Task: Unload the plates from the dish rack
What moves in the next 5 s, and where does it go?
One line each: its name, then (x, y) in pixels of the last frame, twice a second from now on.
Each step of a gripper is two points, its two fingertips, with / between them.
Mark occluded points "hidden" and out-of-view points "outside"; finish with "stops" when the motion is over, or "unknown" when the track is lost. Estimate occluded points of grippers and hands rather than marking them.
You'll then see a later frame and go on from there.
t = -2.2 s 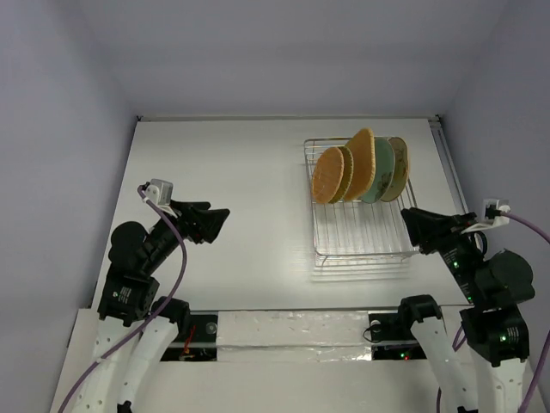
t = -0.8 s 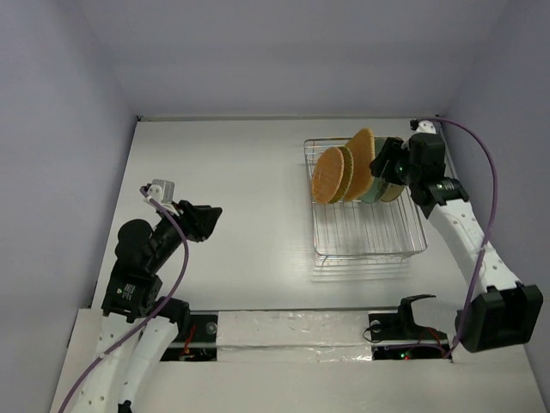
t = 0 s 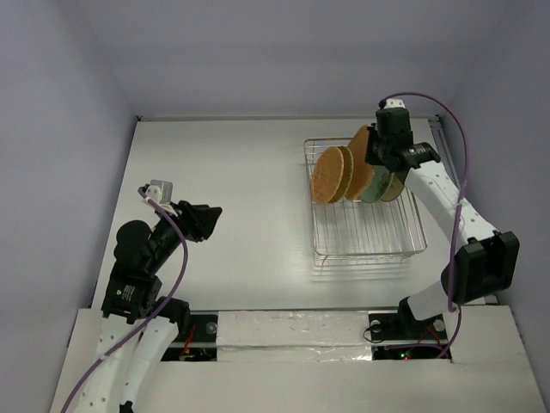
square orange woven plate: (359, 163) (310, 149) (243, 159) (231, 193) (234, 201) stops
round orange woven plate: (327, 175) (327, 175) (327, 175) (327, 175) (327, 175) (327, 175) (328, 173) (332, 158) (293, 155) (244, 179) (238, 199)
left gripper: (222, 207)/(222, 212) (218, 206)/(218, 210) (213, 205)/(213, 209) stops
right gripper: (366, 151)/(372, 151) (320, 141)/(326, 143) (261, 154)/(265, 159) (248, 188)/(254, 193) (269, 194)/(279, 197) (321, 173)/(330, 175) (333, 176)/(340, 178) (339, 166)/(344, 167) (306, 163)/(311, 166) (257, 180)/(266, 184) (247, 200)/(264, 202)

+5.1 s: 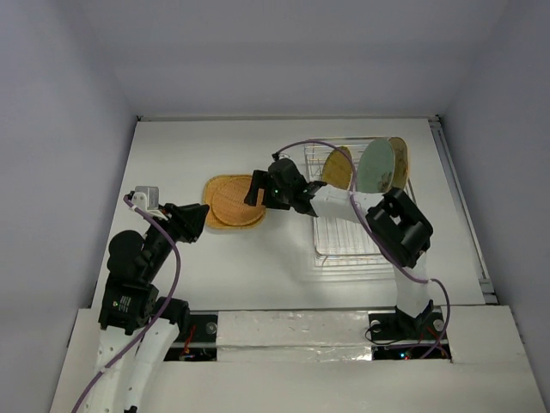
yellow woven plate with green rim: (337, 175) (337, 175) (337, 174) (343, 162) (304, 157) (248, 178) (238, 195) (239, 200) stops
green flower plate: (376, 170) (376, 170) (376, 170) (376, 170) (376, 170) (376, 170) (376, 170) (376, 170) (390, 169) (405, 169) (413, 169)
beige bird plate: (391, 169) (391, 169) (391, 169) (391, 169) (391, 169) (391, 169) (391, 169) (391, 169) (406, 168) (420, 168) (428, 168)
wire dish rack: (363, 198) (363, 198) (363, 198) (363, 198) (363, 198) (363, 198) (363, 198) (364, 198) (378, 197) (391, 197) (399, 196)
right gripper: (246, 202)/(264, 205) (304, 184)/(316, 186) (340, 173)/(348, 175) (350, 169)/(355, 171) (318, 163)/(323, 166) (266, 176)/(270, 181) (254, 194)/(265, 198) (261, 198)/(277, 201) (297, 187)/(309, 191) (328, 179)/(337, 183) (369, 175)/(378, 181)

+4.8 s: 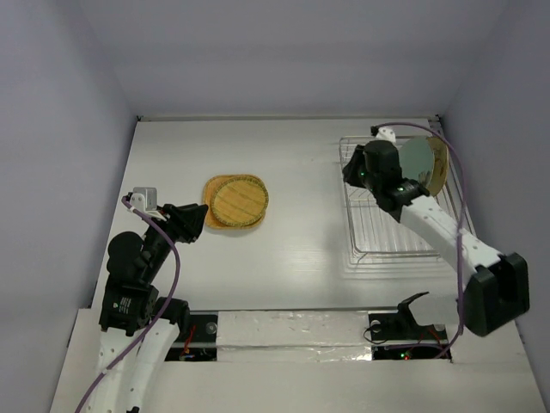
green flower plate: (413, 169) (412, 169) (411, 169) (412, 169) (430, 147) (333, 167) (301, 227) (293, 236) (296, 239) stops
left gripper: (207, 205)/(207, 209) (202, 206)/(203, 210) (200, 212)/(202, 215) (200, 212)/(202, 215) (200, 213)/(202, 216) (201, 213)/(203, 216) (202, 212)/(204, 216) (204, 211)/(206, 214) (205, 211)/(206, 214) (203, 211)/(205, 214) (198, 212)/(200, 215)
right gripper: (344, 176)/(351, 181) (406, 174)/(418, 182) (411, 174)/(422, 181) (413, 175)/(419, 177) (429, 162)/(434, 164) (349, 172)/(354, 178) (316, 223)/(321, 227) (308, 231)/(316, 232) (311, 234)/(326, 231) (328, 210)/(339, 213) (408, 164)/(422, 170)

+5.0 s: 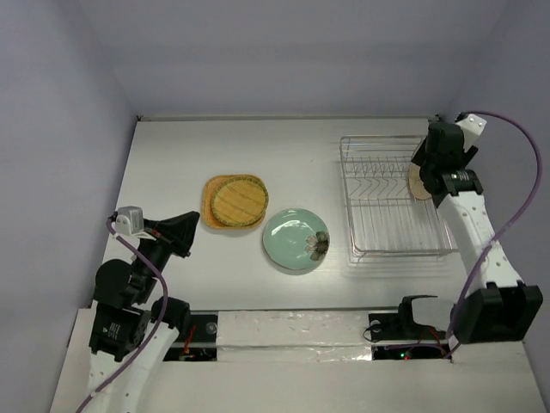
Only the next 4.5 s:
beige bird plate: (428, 168) (429, 167) (432, 165) (434, 155) (426, 137) (330, 164) (298, 226) (296, 231) stops
left gripper: (198, 212)/(199, 215) (199, 213)/(200, 216) (199, 213)/(201, 217) (199, 214)/(201, 217) (199, 214)/(200, 218) (200, 214)/(202, 218) (201, 212)/(203, 215) (202, 211)/(204, 214) (199, 211)/(205, 215) (187, 210)/(210, 216)
right gripper: (412, 161)/(427, 168) (419, 166)/(431, 169) (423, 164)/(430, 166) (426, 157)/(432, 158) (422, 145)/(428, 147) (353, 172)/(359, 177) (319, 223)/(325, 226) (315, 229)/(325, 229) (316, 224)/(332, 225) (329, 199)/(345, 214)

